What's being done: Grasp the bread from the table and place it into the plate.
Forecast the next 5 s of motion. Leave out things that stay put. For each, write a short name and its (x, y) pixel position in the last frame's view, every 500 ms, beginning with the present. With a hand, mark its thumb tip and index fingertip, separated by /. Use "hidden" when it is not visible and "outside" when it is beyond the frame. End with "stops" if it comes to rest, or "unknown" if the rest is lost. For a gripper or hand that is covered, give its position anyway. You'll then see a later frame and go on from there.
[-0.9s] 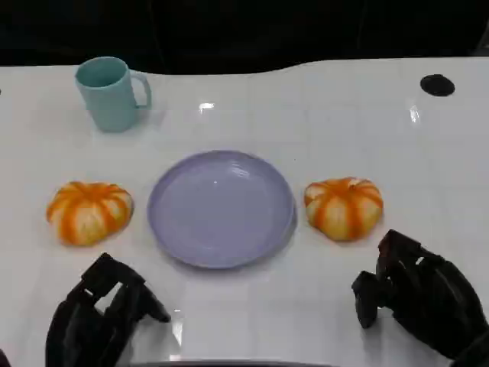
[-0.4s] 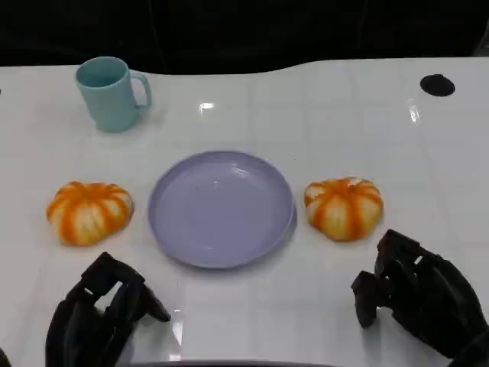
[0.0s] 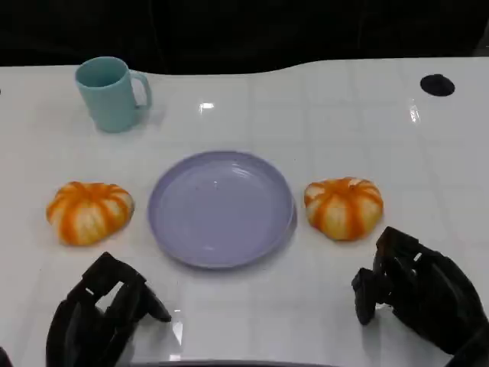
orange striped bread bun: (344, 208) (344, 208) (344, 208) (344, 208) (344, 208) (344, 208) (342, 208) (345, 208) (339, 192) (332, 177) (293, 161)
right robot hand: (364, 323)/(378, 271) (380, 266)/(349, 220) (374, 267)/(343, 202) (367, 268)/(336, 183) (370, 259)/(335, 182) (357, 254)/(324, 182) (345, 255)/(314, 187) (343, 247)/(316, 187) (332, 229)/(314, 175) (320, 211)/(312, 162) (283, 196)/(273, 149)

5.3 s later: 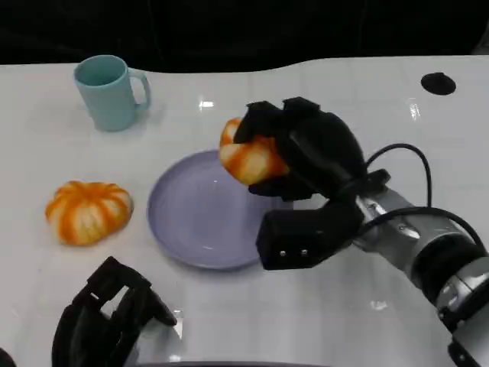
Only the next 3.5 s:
orange striped bread bun: (256, 151) (240, 174) (241, 193) (237, 202) (233, 211) (231, 215) stops
right robot hand: (250, 189)/(235, 141) (236, 208)/(215, 163) (240, 224)/(215, 182) (231, 221)/(207, 164) (222, 219)/(198, 147) (247, 224)/(224, 147) (313, 244)/(279, 174) (369, 265)/(315, 200)

